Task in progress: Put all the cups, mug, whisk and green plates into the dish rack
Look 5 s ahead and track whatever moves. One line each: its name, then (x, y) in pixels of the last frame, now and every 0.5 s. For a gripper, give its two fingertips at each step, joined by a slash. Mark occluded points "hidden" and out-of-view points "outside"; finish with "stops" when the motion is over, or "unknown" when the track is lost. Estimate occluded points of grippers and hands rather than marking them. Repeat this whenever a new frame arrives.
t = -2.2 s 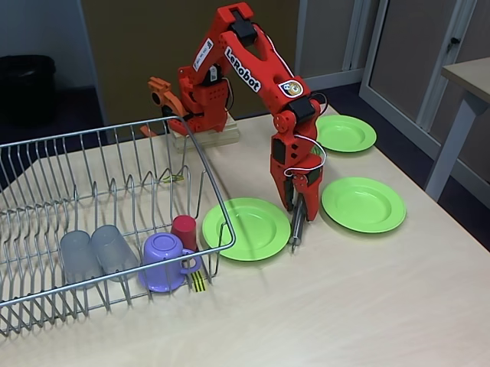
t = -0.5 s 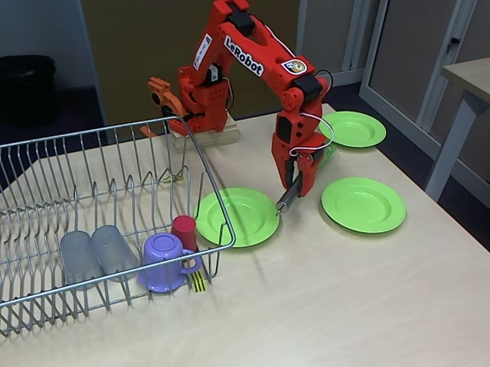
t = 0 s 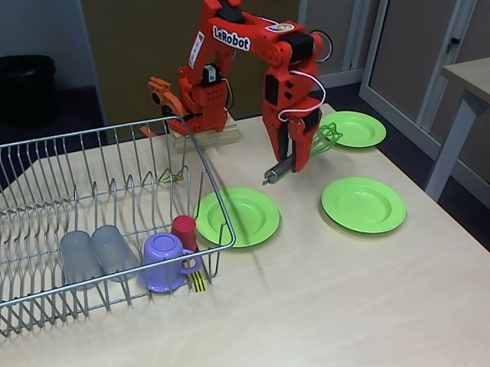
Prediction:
green whisk with metal handle: (304, 153) (248, 120) (133, 125) (89, 169) (91, 202) (98, 214) (103, 226) (107, 240) stops
translucent grey cup: (80, 260) (80, 260) (80, 260) (80, 260) (80, 260) (80, 260) (82, 261) (85, 266) (85, 271) stops
gripper: (289, 169)/(293, 171) (227, 124)/(231, 125) (79, 100)/(79, 100) (40, 172)/(40, 174) (54, 205)/(54, 207) (61, 227)/(61, 230) (68, 241)/(68, 245) (73, 243)/(75, 251) (72, 236)/(73, 243) (61, 183)/(62, 188) (189, 155)/(189, 161)

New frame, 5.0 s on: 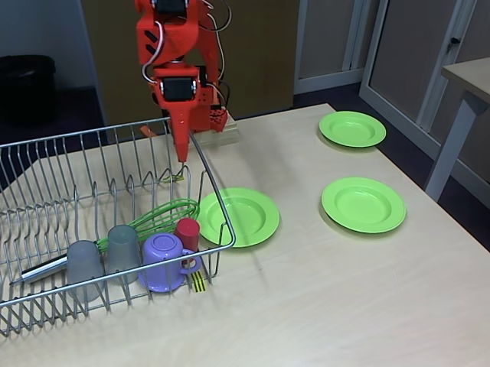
green plate: (238, 217) (238, 217) (238, 217) (238, 218) (239, 221) (251, 218) (278, 206) (306, 193) (276, 163) (199, 148) (115, 157)
gripper: (181, 156)/(182, 161) (256, 165)/(253, 171) (278, 180)/(270, 191) (276, 196)/(268, 207) (271, 207)/(263, 214) (269, 211)/(267, 213) (282, 195)/(282, 196) (315, 168)/(315, 168) (311, 121)/(311, 121) (203, 104)/(203, 104) (117, 127)/(116, 127)

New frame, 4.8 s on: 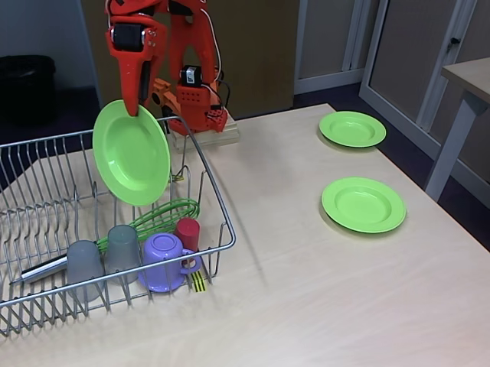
green plate: (131, 153) (97, 164) (87, 178) (86, 192) stops
gripper: (138, 118)/(138, 118) (96, 133)/(96, 133) (86, 146)/(86, 146) (88, 163)/(83, 165) (128, 147)/(121, 151) (230, 123)/(226, 126) (291, 138)/(291, 140) (331, 158)/(341, 166) (347, 169)/(359, 179) (350, 180)/(360, 188) (356, 185)/(358, 187)

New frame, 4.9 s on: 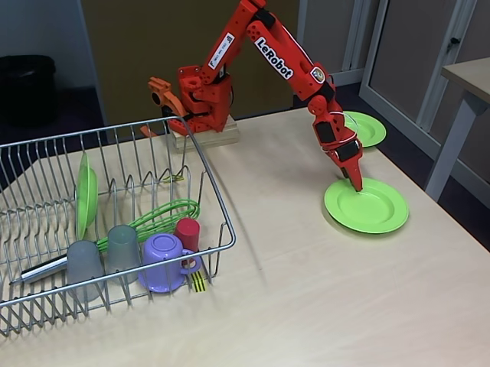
green plate: (366, 205) (362, 193) (348, 156) (272, 127) (152, 138) (125, 152) (114, 168) (108, 188) (106, 193) (111, 178) (109, 189)
gripper: (356, 186)/(357, 188) (361, 168)/(361, 168) (368, 128)/(368, 128) (274, 80)/(274, 80) (160, 102)/(160, 102) (129, 123)/(129, 123) (111, 137)/(111, 137) (108, 162)/(108, 162) (121, 165)/(112, 171) (134, 143)/(126, 146) (121, 158)/(116, 161)

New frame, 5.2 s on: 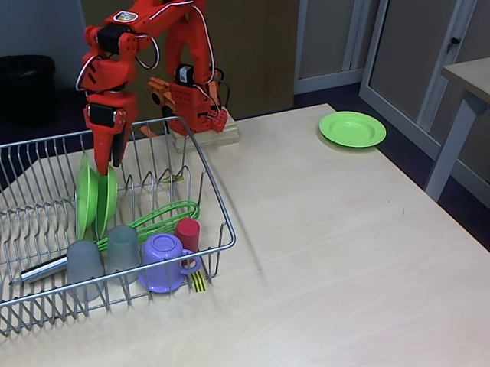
green plate: (352, 129) (352, 129) (352, 129) (352, 129) (352, 129) (352, 129) (354, 128) (343, 128) (332, 127) (321, 125) (278, 133)
gripper: (117, 170)/(110, 175) (112, 169)/(97, 182) (227, 138)/(223, 147) (302, 128)/(297, 139) (331, 127)/(325, 139) (347, 129)/(339, 144) (346, 135)/(341, 146) (337, 138)/(337, 139) (334, 128)/(334, 128) (331, 115)/(331, 115) (279, 67)/(279, 67)

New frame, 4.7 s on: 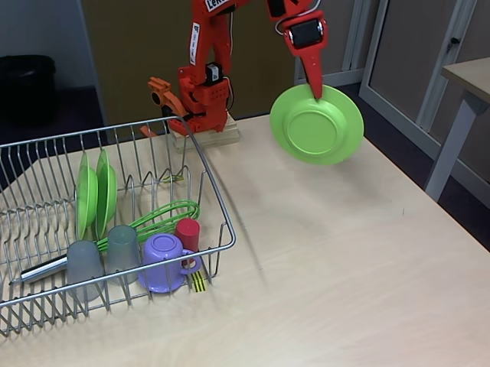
green plate: (316, 124) (253, 138) (190, 153) (127, 167) (129, 178) (129, 187) (136, 186) stops
gripper: (321, 96)/(321, 96) (235, 76)/(235, 76) (140, 107)/(140, 107) (122, 136)/(122, 136) (134, 149)/(134, 149) (138, 162)/(135, 162) (149, 153)/(141, 153) (183, 142)/(183, 142) (239, 141)/(239, 141) (246, 161)/(246, 161) (240, 165)/(240, 165)

